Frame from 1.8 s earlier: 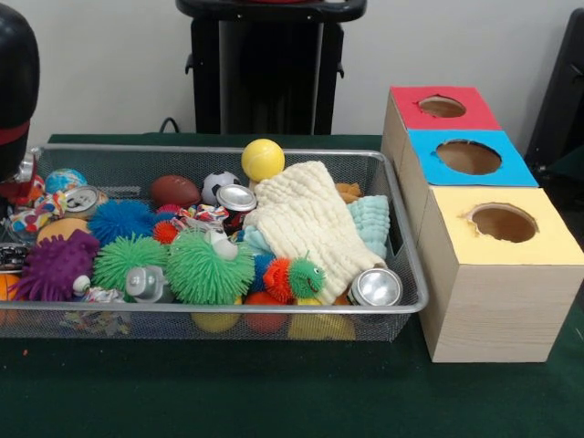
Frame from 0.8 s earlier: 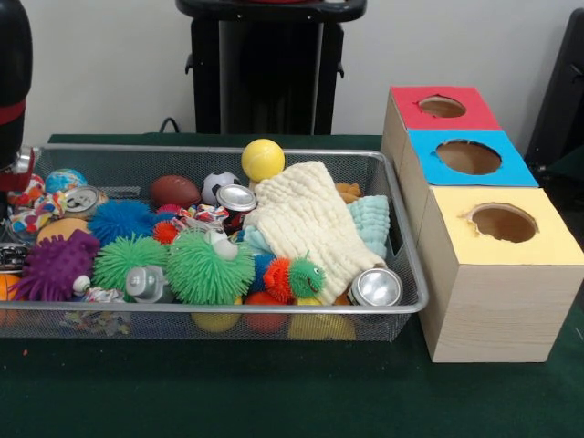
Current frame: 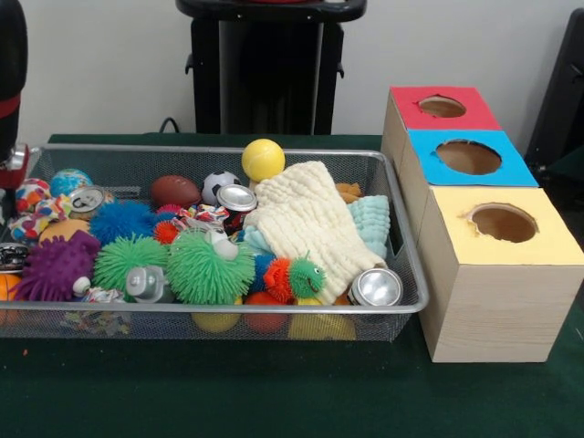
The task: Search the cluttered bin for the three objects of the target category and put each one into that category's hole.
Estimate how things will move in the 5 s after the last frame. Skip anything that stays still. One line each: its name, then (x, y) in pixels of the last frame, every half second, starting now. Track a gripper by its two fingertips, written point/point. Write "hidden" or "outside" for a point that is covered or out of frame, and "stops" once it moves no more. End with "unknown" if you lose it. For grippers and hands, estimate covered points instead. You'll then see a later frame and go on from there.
polka-dot cloth: (38, 209) (36, 209) (36, 209) (37, 209) (43, 207) (48, 204) (50, 202) (50, 202) (48, 202) stops
gripper: outside outside outside outside (2, 232)/outside (12, 227)/outside (15, 221)/outside (16, 223)/outside (12, 236)/outside outside outside

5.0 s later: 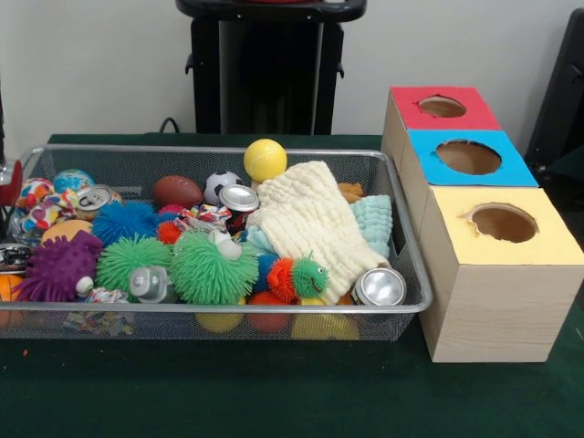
gripper: outside outside outside outside outside outside (10, 245)/outside (10, 242)/outside outside stops

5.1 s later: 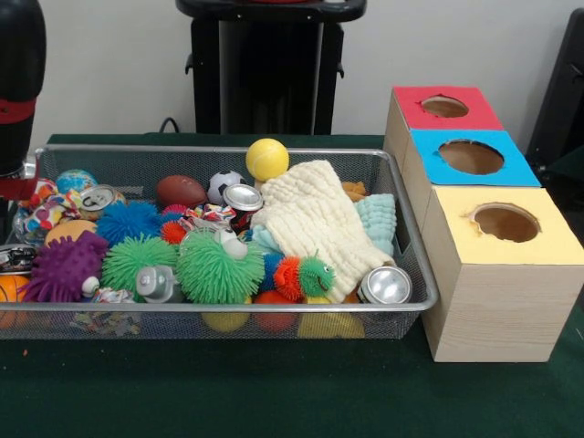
gripper: outside outside outside outside outside outside (45, 230)/(8, 230) (106, 239)/(71, 242) (105, 237)/(71, 240) (101, 222)/(67, 225) (83, 207)/(49, 209)

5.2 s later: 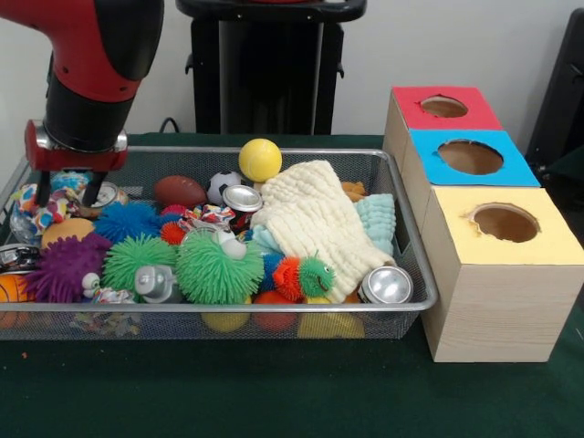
gripper: (78, 207)/(43, 208) (68, 222)/(33, 224) (74, 232)/(39, 234) (69, 236)/(34, 238) (41, 233)/(5, 234) (30, 231)/outside (29, 233)/outside (28, 235)/outside (27, 239)/outside (28, 238)/outside (32, 234)/outside

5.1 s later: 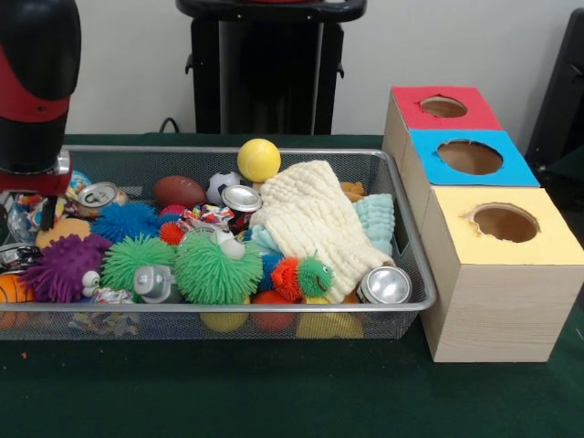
polka-dot cloth: (40, 203) (49, 186) (51, 187) (50, 191) (48, 196) (48, 201) (53, 200) (55, 199) (59, 197) (70, 195) (73, 194)
crushed gold can: (101, 199) (106, 197) (106, 197) (106, 197) (106, 197) (106, 197) (106, 197) (107, 197) (109, 196) (124, 195) (128, 195)
crushed black can: (19, 259) (20, 258) (20, 258) (20, 258) (20, 258) (20, 258) (21, 257) (23, 256) (24, 255) (29, 253) (30, 253)
tan round sponge: (64, 236) (67, 235) (68, 235) (68, 235) (66, 234) (66, 235) (65, 235) (65, 234) (68, 231) (74, 229) (75, 228)
gripper: (33, 232)/outside (56, 210)/(22, 212) (59, 212)/(25, 213) (59, 216)/(25, 218) (55, 220)/(20, 222) (55, 223)/(21, 225) (37, 233)/(2, 234) (34, 235)/outside (36, 232)/(1, 234) (41, 225)/(7, 226) (41, 226)/(7, 227)

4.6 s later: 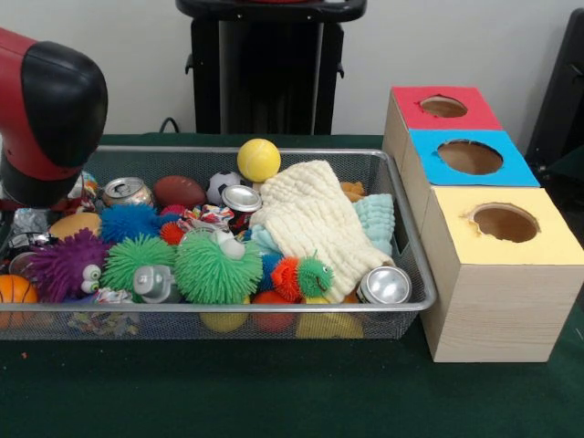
crushed black can: (30, 253) (30, 253) (30, 253) (28, 254) (28, 254) (28, 254) (28, 254) (25, 261) (26, 265) (45, 267) (56, 269)
purple spiky toy: (69, 267) (69, 267) (69, 267) (69, 267) (69, 267) (69, 267) (69, 267) (70, 269) (71, 270) (86, 268) (96, 269)
gripper: (42, 225)/(7, 226) (41, 227)/(6, 228) (41, 229)/(7, 230) (45, 231)/(10, 233) (46, 231)/(12, 233) (46, 232)/(12, 234) (46, 232)/(12, 235) (39, 250)/(4, 254) (37, 252)/(2, 258) (87, 277)/(53, 284) (93, 276)/(60, 284)

